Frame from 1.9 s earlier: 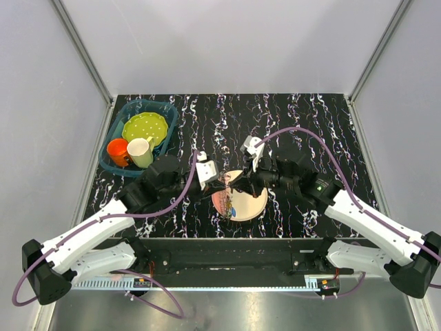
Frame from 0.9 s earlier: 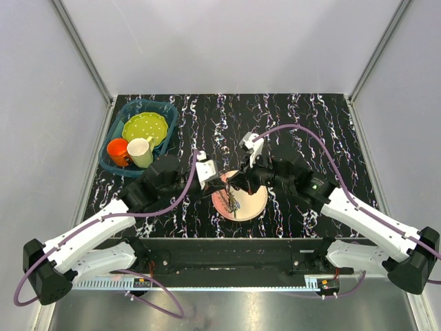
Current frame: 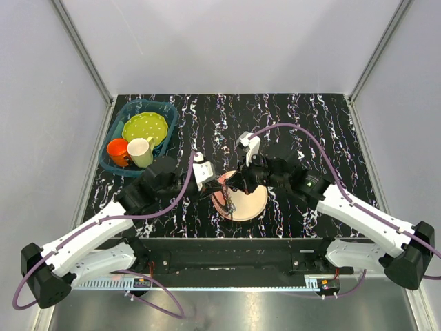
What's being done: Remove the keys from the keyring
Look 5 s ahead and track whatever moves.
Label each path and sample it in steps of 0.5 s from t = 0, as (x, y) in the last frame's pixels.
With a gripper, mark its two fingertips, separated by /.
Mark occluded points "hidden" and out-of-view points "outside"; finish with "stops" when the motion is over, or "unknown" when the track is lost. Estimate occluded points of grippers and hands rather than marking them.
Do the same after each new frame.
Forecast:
large keyring with keys and blue tag: (227, 198) (227, 198) (228, 198) (236, 187) (239, 188) (237, 194) (236, 199) (232, 206) (231, 210) stops
robot's left gripper: (224, 188)/(224, 188) (224, 187)/(224, 188) (223, 185)/(223, 185) (220, 180)/(220, 180) (217, 178)/(221, 187) (219, 183)/(223, 196) (219, 180)/(222, 194) (226, 188)/(227, 200) (229, 191)/(228, 203) (230, 196)/(229, 205) (232, 197)/(231, 206)
robot's right gripper: (228, 180)/(228, 180) (227, 181)/(227, 181) (228, 181)/(228, 181) (232, 175)/(232, 175) (235, 177)/(235, 177) (233, 182)/(233, 182) (233, 189)/(233, 189) (234, 193)/(234, 193) (234, 196)/(234, 196) stops

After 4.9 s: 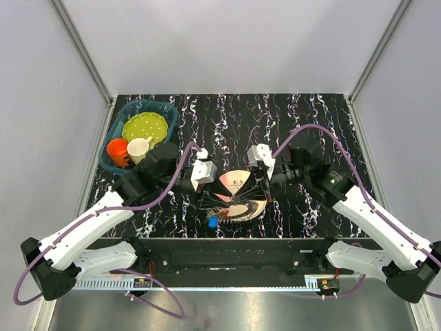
large keyring with keys and blue tag: (231, 212) (233, 212) (232, 215) (231, 216) (232, 210) (233, 203) (231, 199) (230, 199) (231, 202) (231, 202) (235, 201)
robot's left gripper: (232, 196)/(231, 206) (232, 199)/(231, 202) (233, 199)/(232, 203) (233, 204)/(233, 204) (232, 202)/(232, 202) (230, 198)/(230, 198) (227, 189)/(227, 189) (231, 188)/(231, 188) (233, 191)/(233, 191) stops
robot's right gripper: (234, 197)/(234, 197) (235, 197)/(235, 197) (235, 198)/(235, 198) (238, 200)/(238, 200) (239, 195)/(239, 195) (237, 189)/(237, 189) (235, 188)/(235, 186) (240, 188)/(242, 180) (236, 188)/(236, 184) (235, 192)/(236, 189) (238, 193)/(238, 193)

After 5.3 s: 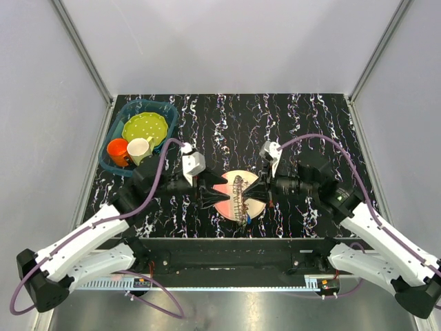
large keyring with keys and blue tag: (240, 200) (239, 212) (239, 214) (239, 215) (239, 214) (239, 215) (237, 204) (238, 195) (231, 188) (223, 181) (223, 178)
robot's left gripper: (228, 182)/(231, 196) (234, 187)/(234, 203) (240, 196)/(239, 205) (240, 203)/(240, 207) (240, 203)/(239, 209) (240, 206)/(240, 206) (239, 195)/(239, 195) (235, 179)/(235, 179) (226, 171)/(226, 172) (223, 162)/(223, 162) (225, 161)/(225, 161)
robot's right gripper: (243, 193)/(243, 193) (246, 201)/(246, 201) (242, 207)/(242, 207) (242, 207)/(242, 207) (242, 207)/(242, 207) (242, 207)/(242, 207) (243, 196)/(244, 195) (242, 185)/(243, 181) (240, 178)/(243, 169) (233, 175)/(235, 165) (229, 167)/(230, 161)

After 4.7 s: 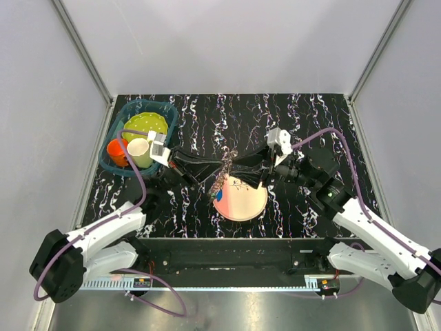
large keyring with keys and blue tag: (222, 177) (224, 179) (226, 180) (226, 178) (223, 174) (224, 179) (223, 189) (224, 188) (224, 188) (231, 188) (238, 192)
robot's left gripper: (223, 161)/(223, 161) (225, 160)/(225, 160) (224, 161)/(224, 161) (223, 160)/(223, 160) (219, 159)/(219, 159) (222, 168)/(222, 168) (223, 171)/(223, 171) (224, 171)/(224, 171) (224, 171)/(224, 171) (219, 165)/(219, 169) (216, 161)/(217, 171)
robot's right gripper: (229, 171)/(232, 161) (230, 167)/(231, 161) (230, 163)/(230, 163) (228, 163)/(228, 163) (222, 162)/(223, 161) (232, 156)/(237, 146) (230, 168)/(231, 163) (229, 169)/(230, 165) (228, 171)/(228, 170) (234, 172)/(234, 172) (242, 179)/(242, 179)

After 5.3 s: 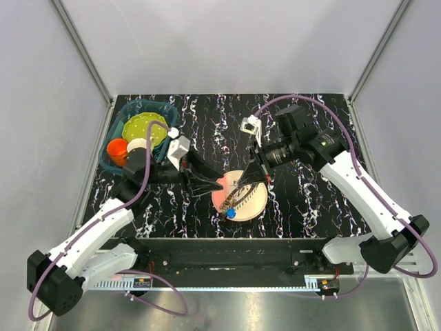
large keyring with keys and blue tag: (237, 198) (234, 202) (233, 206) (230, 207) (229, 206) (230, 201) (231, 194) (230, 186) (228, 179) (226, 183) (226, 188)
robot's left gripper: (224, 176)/(223, 185) (229, 187)/(228, 194) (233, 189)/(232, 193) (231, 194)/(230, 198) (232, 195)/(232, 196) (232, 186)/(232, 186) (231, 174)/(231, 174) (231, 164)/(231, 164) (230, 160)/(230, 160) (227, 161)/(227, 162) (229, 173)/(229, 173)
robot's right gripper: (239, 183)/(239, 183) (234, 191)/(234, 191) (233, 192)/(233, 192) (232, 190)/(232, 190) (233, 194)/(233, 194) (233, 187)/(236, 181) (234, 179)/(236, 171) (232, 171)/(233, 170) (227, 175)/(227, 175) (235, 180)/(238, 173) (239, 172)/(242, 162)

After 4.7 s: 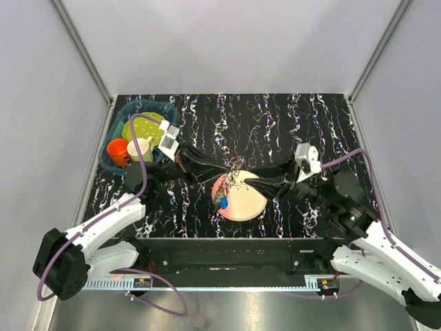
large keyring with keys and blue tag: (227, 184) (225, 191) (228, 194) (228, 194) (223, 187) (221, 180) (218, 175) (218, 176) (221, 180) stops
robot's left gripper: (228, 167)/(228, 168) (229, 174)/(229, 175) (229, 175)/(229, 175) (229, 175)/(229, 175) (228, 170)/(228, 170) (226, 160)/(226, 160) (224, 158)/(224, 158) (223, 156)/(223, 156) (223, 162)/(223, 162) (223, 164)/(223, 164) (223, 165)/(223, 165)
robot's right gripper: (244, 178)/(247, 169) (235, 172)/(237, 167) (235, 178)/(235, 174) (234, 178)/(234, 178) (231, 176)/(231, 176) (228, 168)/(228, 168) (224, 166)/(224, 166) (221, 165)/(221, 165) (230, 159)/(232, 156) (229, 166)/(230, 163) (227, 170)/(228, 166)

